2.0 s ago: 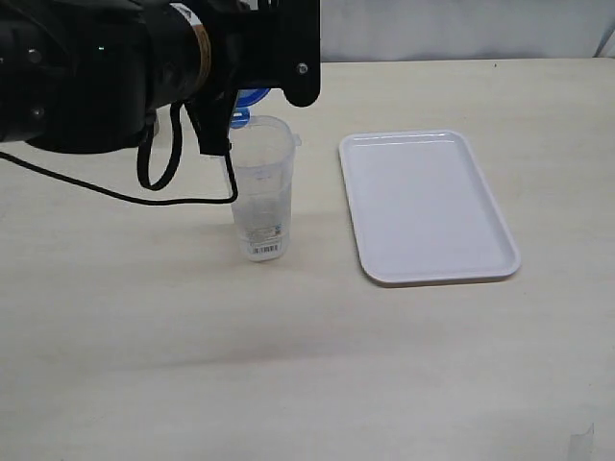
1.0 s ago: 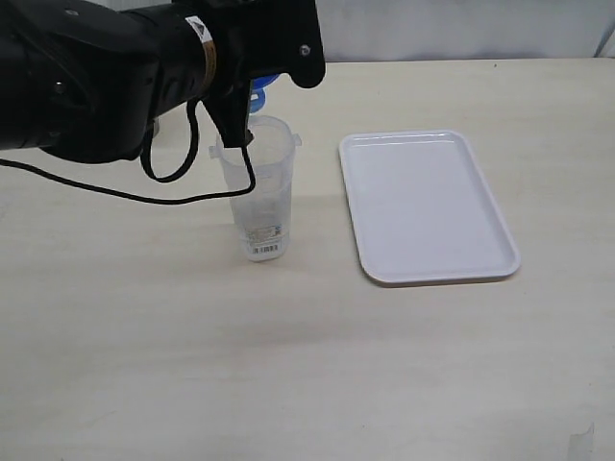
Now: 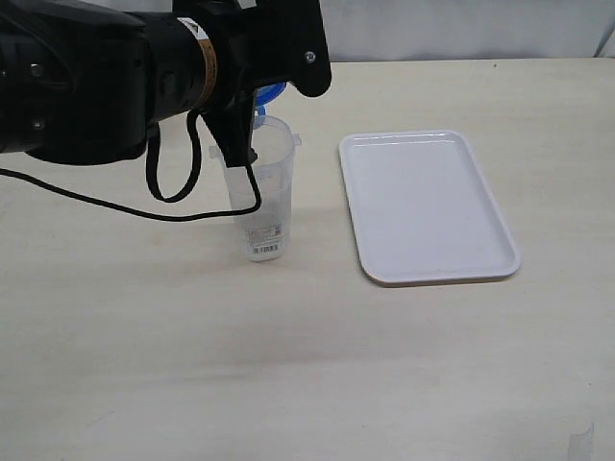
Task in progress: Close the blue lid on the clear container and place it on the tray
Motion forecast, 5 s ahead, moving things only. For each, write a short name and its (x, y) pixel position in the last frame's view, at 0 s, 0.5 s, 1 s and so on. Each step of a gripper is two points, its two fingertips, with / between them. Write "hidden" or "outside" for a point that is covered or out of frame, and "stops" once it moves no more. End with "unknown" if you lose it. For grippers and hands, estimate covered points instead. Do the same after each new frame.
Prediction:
left gripper: (236, 75)/(236, 63) (240, 82)/(240, 70) (244, 88)/(244, 77) (248, 95)/(248, 84) (246, 108)/(246, 96) (244, 122)/(244, 110) (246, 135)/(246, 124) (249, 146)/(249, 134) (248, 148)/(248, 137) (251, 150)/(251, 139) (253, 154)/(252, 141)

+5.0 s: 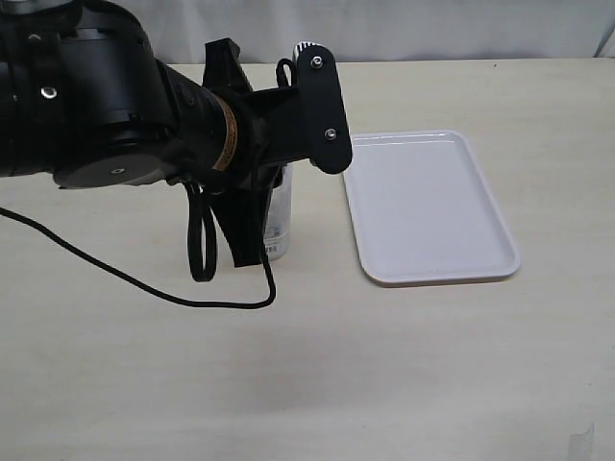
left gripper: (253, 154)/(252, 141) (252, 165)/(247, 131) (246, 187)/(234, 113) (208, 156)/(194, 86) (149, 63)/(128, 10) (139, 8)/(134, 0) (177, 101)/(174, 90) (188, 137)/(185, 127) (195, 157)/(192, 147) stops

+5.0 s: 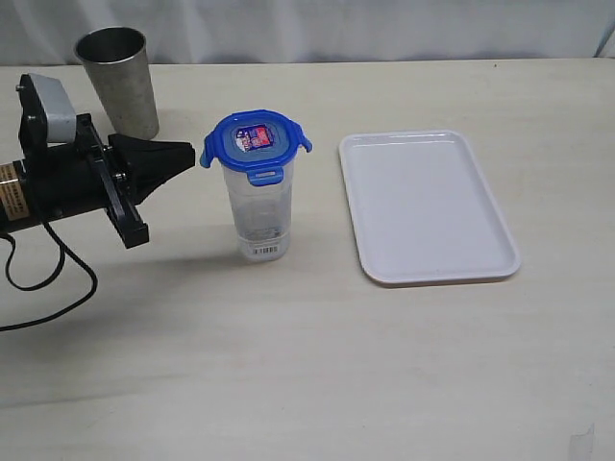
left gripper: (195, 158)/(192, 149) (198, 163)/(184, 143) (223, 212)/(198, 172) (248, 238)/(216, 186) (273, 230)/(241, 179) (291, 224)/(258, 175) (296, 223)/(264, 174) (301, 221)/(270, 174) stops
right gripper: outside (582, 82)/(596, 61) (569, 88)/(582, 67) (560, 92)/(574, 71) (560, 92)/(574, 71) (559, 88)/(572, 67) (554, 78)/(568, 56) (550, 68)/(564, 46) outside outside outside

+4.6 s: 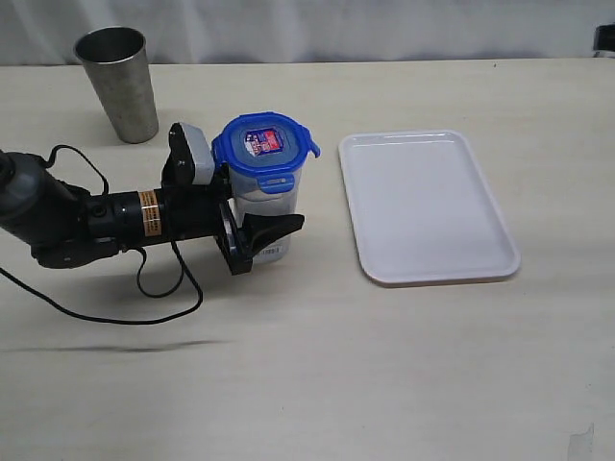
right gripper: outside outside outside (302, 139)/(296, 128) (295, 149)/(289, 137) (287, 152)/(281, 141) (280, 154)/(274, 143) (273, 156)/(267, 145) (273, 161)/(266, 149) (268, 149)/(262, 138) (270, 118)/(262, 105)

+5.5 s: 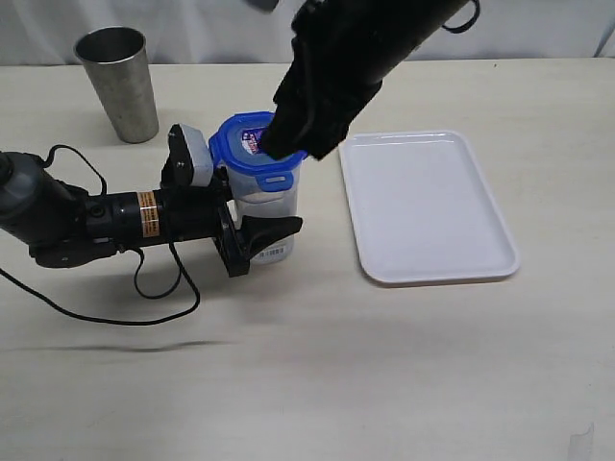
blue lid: (259, 146) (257, 149) (255, 150) (252, 149) (249, 147) (246, 144) (244, 142) (258, 149) (269, 184) (274, 213) (273, 215)
clear plastic container: (263, 193) (263, 194) (262, 195) (260, 194) (257, 192) (255, 190) (253, 188) (261, 195) (267, 212) (270, 225) (270, 226)
left gripper: (303, 223)/(271, 175) (302, 223)/(270, 175) (301, 222)/(269, 174) (299, 219)/(268, 173) (297, 217)/(265, 171) (294, 214)/(263, 169) (292, 211)/(261, 167) (298, 225)/(269, 176) (296, 242)/(278, 190) (290, 252)/(284, 199) (290, 253)/(284, 200)
right gripper: (272, 158)/(261, 147) (274, 180)/(266, 172) (273, 192)/(267, 184) (271, 187)/(264, 180) (266, 188)/(259, 180) (264, 186)/(257, 178) (262, 185)/(256, 177) (269, 198)/(262, 190) (281, 201)/(263, 194) (297, 197)/(268, 187) (298, 203)/(267, 194)

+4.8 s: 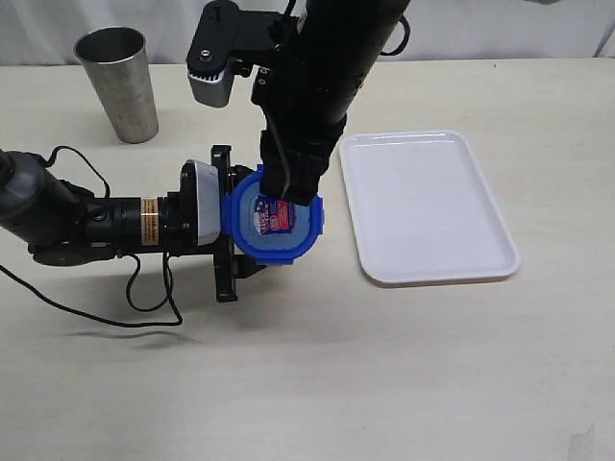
blue lid: (274, 215) (272, 213) (270, 190) (268, 166) (272, 148) (286, 155) (291, 156) (293, 155) stops
clear plastic container: (270, 227) (269, 226) (268, 213) (267, 201) (268, 195) stops
left gripper: (290, 254)/(284, 201) (289, 252)/(283, 199) (298, 240)/(279, 189) (303, 229)/(274, 180) (303, 225)/(274, 176) (299, 232)/(273, 180) (297, 232)/(273, 180) (297, 230)/(273, 179) stops
right gripper: (300, 204)/(269, 195) (293, 201)/(263, 192) (289, 179)/(269, 172) (265, 137)/(248, 126) (279, 157)/(263, 146) (295, 179)/(280, 169) (297, 182)/(280, 172) (302, 134)/(256, 123) (250, 149)/(204, 122) (252, 158)/(201, 147) (249, 163)/(199, 170)

